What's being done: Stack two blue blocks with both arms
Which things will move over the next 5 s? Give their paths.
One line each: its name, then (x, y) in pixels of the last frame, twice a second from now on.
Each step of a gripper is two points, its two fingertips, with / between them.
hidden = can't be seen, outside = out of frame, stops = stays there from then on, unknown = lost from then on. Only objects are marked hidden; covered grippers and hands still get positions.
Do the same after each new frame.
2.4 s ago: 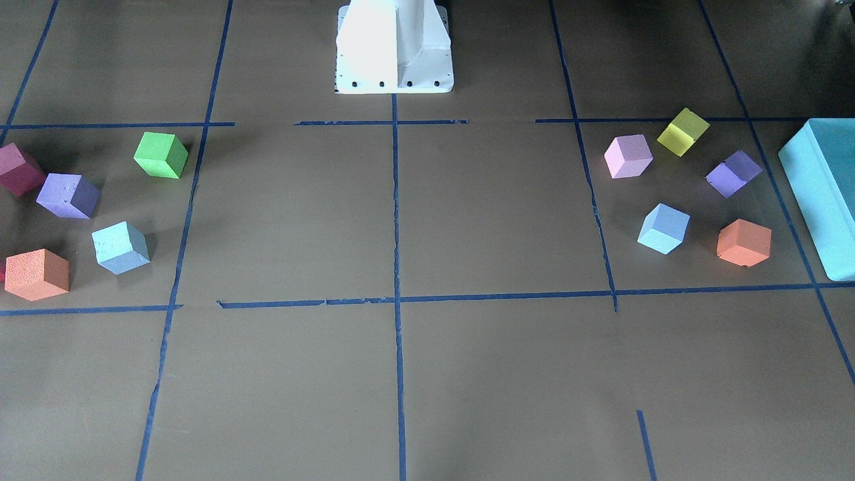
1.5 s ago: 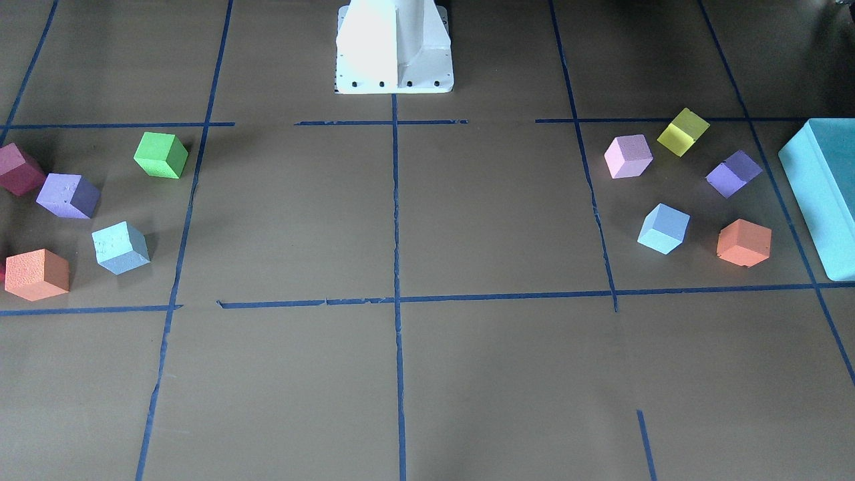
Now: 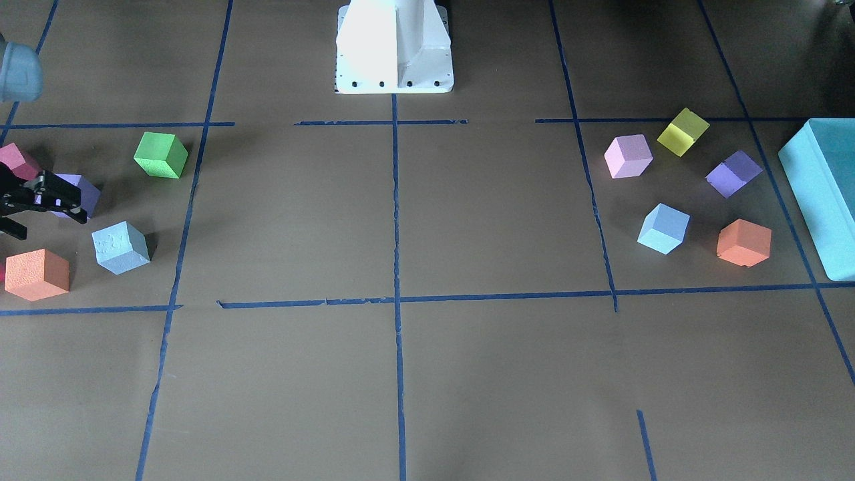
light blue block: (120, 247) (120, 247) (120, 247) (121, 246) (132, 242) (226, 231) (344, 231) (379, 229) (391, 226) stops
robot's left gripper: outside outside outside outside outside outside outside outside outside outside outside/(823, 176)
robot's right gripper: (82, 220)/(27, 235) (122, 224)/(68, 237) (139, 236)/(88, 251) (149, 237)/(101, 252) (144, 234)/(114, 243) (242, 225)/(212, 230) (365, 227)/(338, 225) (401, 229)/(375, 227) (408, 221)/(382, 220) (415, 216)/(380, 217) (400, 198)/(352, 202)

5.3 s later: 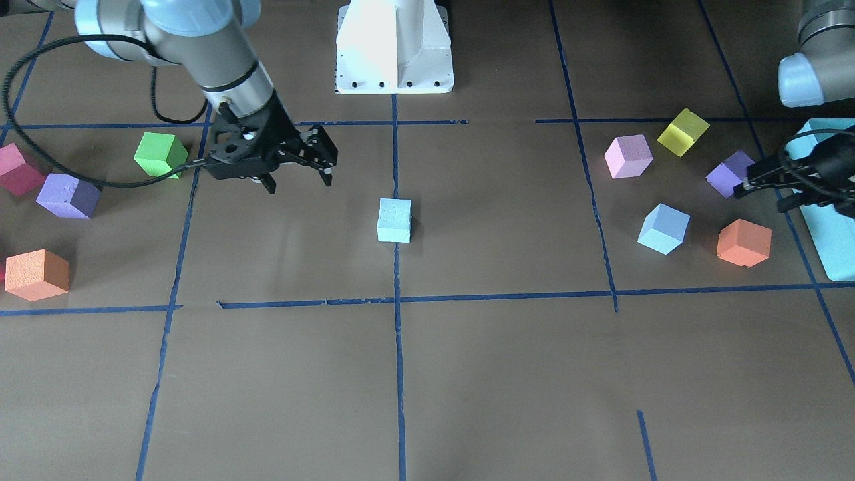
light blue block: (664, 228) (664, 228) (664, 228) (664, 228) (663, 229) (663, 230) (656, 231) (640, 233) (551, 230) (441, 224) (423, 221)
robot's left gripper: (781, 208)/(739, 195) (726, 239)/(680, 226) (704, 242)/(657, 227) (697, 238)/(651, 223) (691, 237)/(646, 221) (683, 236)/(639, 221) (680, 237)/(642, 224) (657, 237)/(631, 229) (571, 231)/(543, 226) (457, 224)/(428, 223) (425, 219)/(397, 220)
robot's right gripper: (331, 184)/(279, 191) (286, 187)/(233, 196) (282, 195)/(230, 202) (282, 197)/(230, 204) (283, 198)/(231, 205) (282, 199)/(230, 205) (282, 199)/(230, 206) (282, 199)/(230, 206) (238, 211)/(183, 216) (167, 218)/(110, 225) (162, 218)/(105, 226)

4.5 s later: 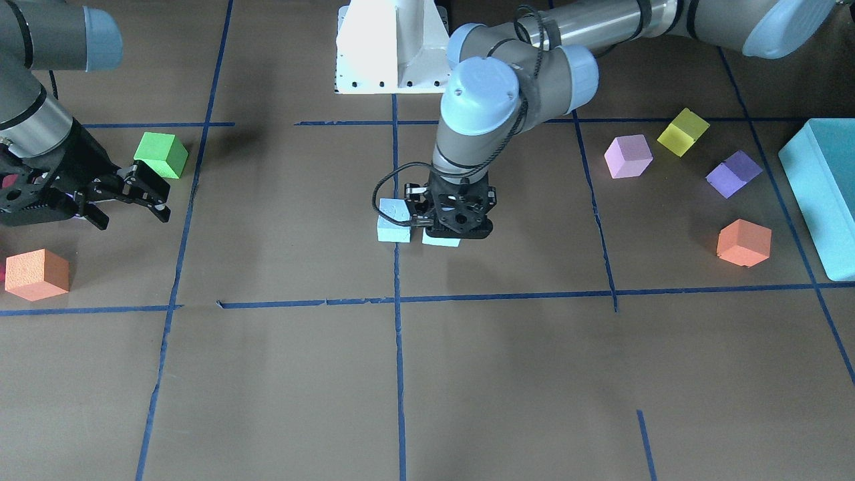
light blue block: (442, 224) (424, 221) (406, 217) (396, 214) (395, 211) (394, 208) stops
robot's left gripper: (461, 224)/(432, 222) (426, 220)/(398, 220) (412, 215)/(384, 216) (414, 214)/(387, 215) (412, 211)/(384, 213) (409, 207)/(381, 208) (407, 205)/(380, 206) (411, 205)/(378, 206) (415, 189)/(366, 188) (467, 166)/(413, 161) (652, 188)/(595, 174)
robot's right gripper: (168, 218)/(111, 225) (162, 218)/(105, 226) (162, 219)/(105, 226) (162, 219)/(105, 226) (161, 220)/(105, 227) (161, 222)/(104, 228) (161, 222)/(104, 228) (161, 223)/(104, 229) (160, 224)/(103, 230) (140, 228)/(82, 234) outside

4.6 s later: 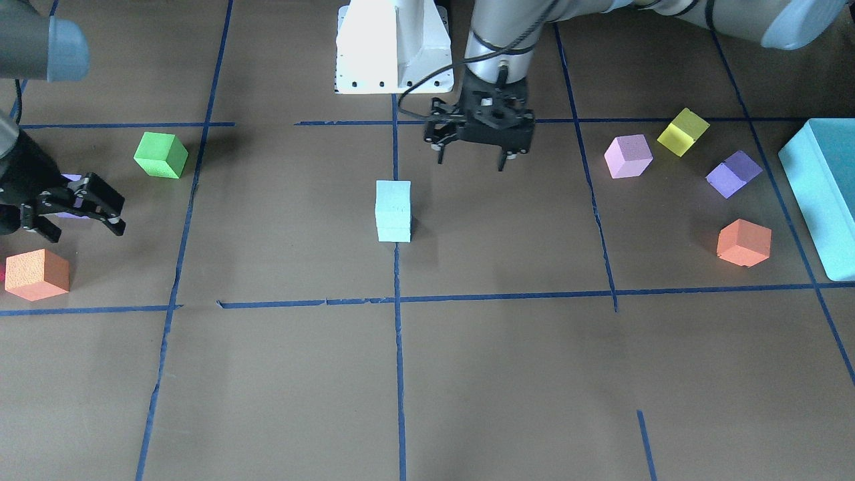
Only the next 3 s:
robot's left gripper: (497, 168)/(442, 161) (701, 191)/(643, 176) outside/(836, 193) outside outside outside outside
robot's right gripper: (120, 232)/(61, 238) outside outside outside outside stops

